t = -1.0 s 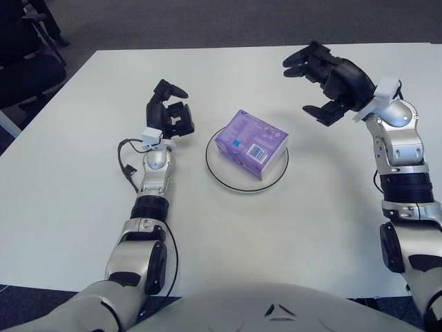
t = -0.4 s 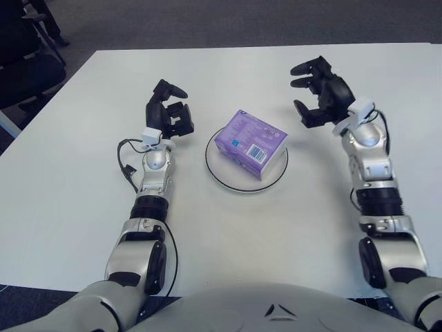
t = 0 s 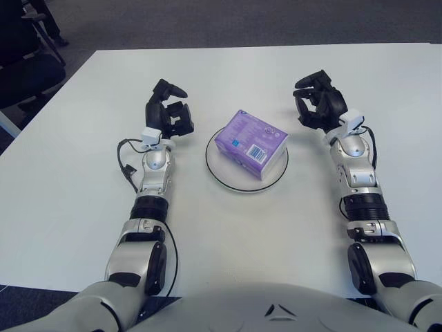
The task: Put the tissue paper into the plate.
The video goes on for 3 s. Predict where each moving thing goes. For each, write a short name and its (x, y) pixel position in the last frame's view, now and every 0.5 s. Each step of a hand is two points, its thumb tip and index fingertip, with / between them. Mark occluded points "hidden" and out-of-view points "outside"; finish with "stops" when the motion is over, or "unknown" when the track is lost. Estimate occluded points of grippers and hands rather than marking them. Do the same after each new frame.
right robot hand: (297, 97)/(295, 86) (300, 98)/(298, 93) (297, 103)/(296, 98) (300, 103)/(300, 99) (300, 105)/(302, 100) stops

